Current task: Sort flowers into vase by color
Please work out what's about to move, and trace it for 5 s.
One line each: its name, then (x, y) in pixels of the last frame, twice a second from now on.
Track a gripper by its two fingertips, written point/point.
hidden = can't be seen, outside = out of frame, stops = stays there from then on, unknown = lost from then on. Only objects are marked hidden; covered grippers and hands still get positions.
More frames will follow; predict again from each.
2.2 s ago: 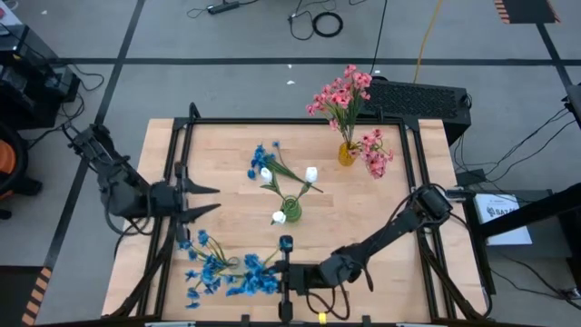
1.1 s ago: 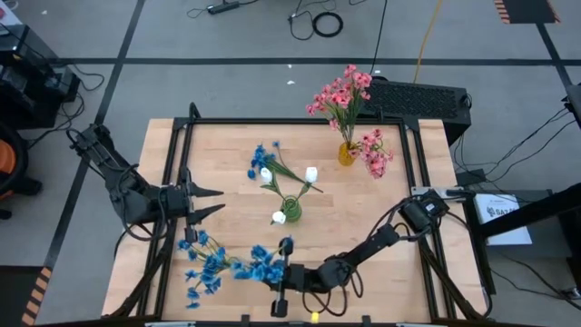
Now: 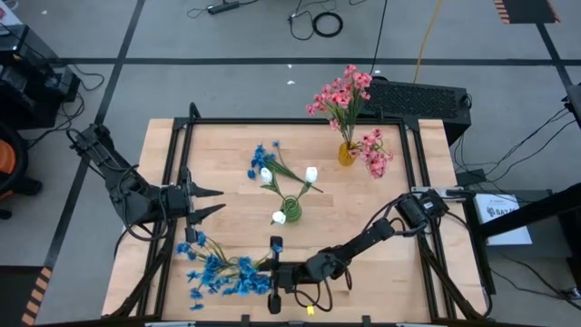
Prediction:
blue flower bunch: (247, 275) (241, 275) (243, 271) (231, 261) stops
robot's right gripper: (242, 271)/(242, 271) (240, 272)/(240, 267) (240, 277)/(241, 258) (244, 275)/(245, 254) (270, 285)/(270, 263) (316, 270)/(318, 250) (336, 242)/(338, 227) (323, 213)/(328, 202) (313, 206)/(318, 195) (312, 200)/(317, 189) (311, 191)/(315, 184)

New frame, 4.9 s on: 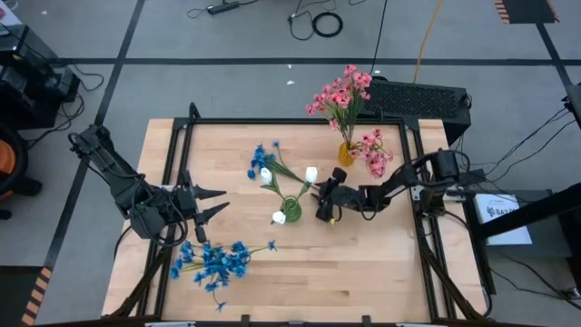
blue flower bunch: (274, 164) (274, 164) (272, 168) (275, 168) (274, 164) (276, 154) (284, 142) (287, 135) (288, 129) (287, 122) (255, 135)
robot's left gripper: (227, 192)/(230, 203) (227, 192)/(230, 203) (227, 192)/(230, 203) (227, 192)/(229, 203) (227, 192)/(229, 203) (227, 192)/(229, 203) (227, 192)/(230, 202) (226, 190)/(229, 200) (225, 187)/(229, 197) (224, 182)/(227, 192) (224, 179)/(224, 193)
robot's right gripper: (311, 193)/(314, 185) (312, 192)/(314, 188) (313, 190)/(313, 190) (313, 191)/(313, 191) (312, 190)/(312, 190) (318, 185)/(318, 185) (327, 179)/(327, 179) (334, 170)/(334, 170) (336, 172)/(336, 172) (338, 172)/(338, 172) (324, 180)/(324, 180)

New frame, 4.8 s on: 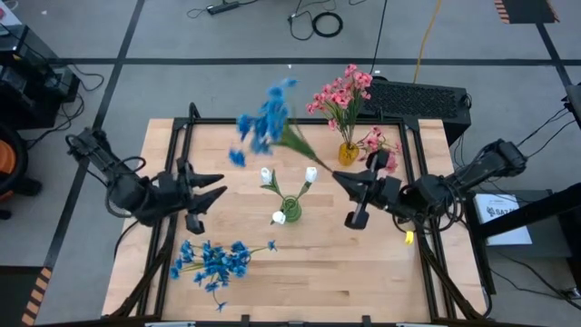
blue flower bunch: (273, 129) (227, 145) (190, 157) (178, 160) (176, 162) (175, 164) (169, 163) (153, 156) (162, 157) (183, 163) (202, 172)
robot's left gripper: (224, 176)/(227, 187) (222, 161)/(224, 182) (235, 181)/(234, 204) (233, 181)/(232, 203) (239, 182)/(239, 198) (236, 185)/(235, 194) (227, 189)/(227, 190) (212, 188)/(212, 189) (208, 191)/(207, 192) (214, 198)/(214, 199) (223, 210)/(223, 211)
robot's right gripper: (334, 174)/(334, 174) (299, 185)/(299, 185) (259, 193)/(259, 193) (250, 195)/(250, 195) (249, 196)/(249, 196) (249, 195)/(249, 195) (247, 197)/(249, 192) (247, 212)/(256, 189) (280, 216)/(288, 191) (327, 251)/(329, 226) (336, 268)/(338, 246)

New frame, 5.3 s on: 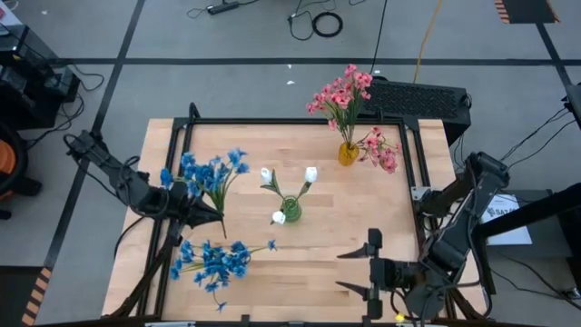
blue flower bunch: (209, 181) (209, 190) (207, 192) (198, 189) (190, 193) (191, 198) (188, 195) (189, 196) (201, 210) (207, 216) (214, 222)
robot's left gripper: (224, 216)/(223, 217) (219, 225)/(219, 225) (219, 220)/(219, 220) (217, 222)/(216, 222) (213, 219)/(213, 220) (216, 225)/(215, 226) (215, 225)/(214, 226) (214, 229)/(214, 229) (220, 240)/(220, 241) (226, 245)/(225, 246) (229, 248)/(229, 249)
robot's right gripper: (337, 280)/(338, 257) (337, 297)/(337, 273) (336, 295)/(337, 271) (331, 304)/(331, 279) (331, 305)/(331, 280) (330, 304)/(330, 279) stops

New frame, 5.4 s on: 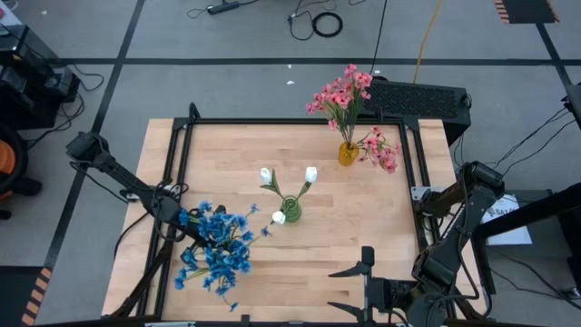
blue flower bunch: (220, 228) (217, 233) (216, 239) stops
robot's left gripper: (230, 249)/(230, 250) (231, 249)/(227, 254) (231, 247)/(224, 257) (227, 242)/(218, 255) (221, 235)/(211, 248) (210, 196)/(206, 210) (209, 189)/(209, 194) (218, 185)/(218, 186) (228, 191)/(228, 191) (230, 192)/(230, 192) (229, 200)/(229, 200)
robot's right gripper: (328, 301)/(329, 276) (328, 301)/(329, 276) (328, 301)/(329, 276) (328, 301)/(329, 276) (328, 301)/(329, 276) (328, 301)/(329, 276) (339, 295)/(339, 275) (348, 300)/(347, 287) (338, 296)/(337, 287) (332, 291)/(332, 282) (337, 288)/(336, 278)

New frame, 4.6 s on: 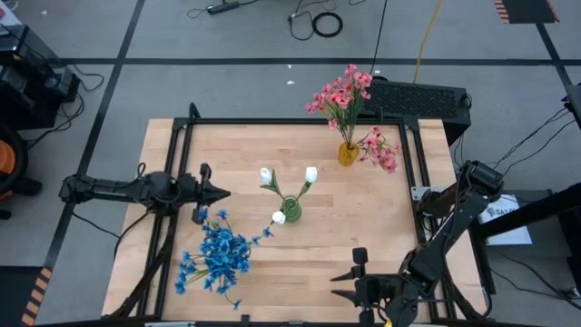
robot's right gripper: (332, 291)/(331, 281) (339, 285)/(338, 275) (356, 251)/(356, 250) (366, 234)/(366, 234) (368, 229)/(368, 229) (363, 221)/(363, 221) (364, 211)/(364, 211) (367, 204)/(367, 204) (363, 196)/(363, 196) stops

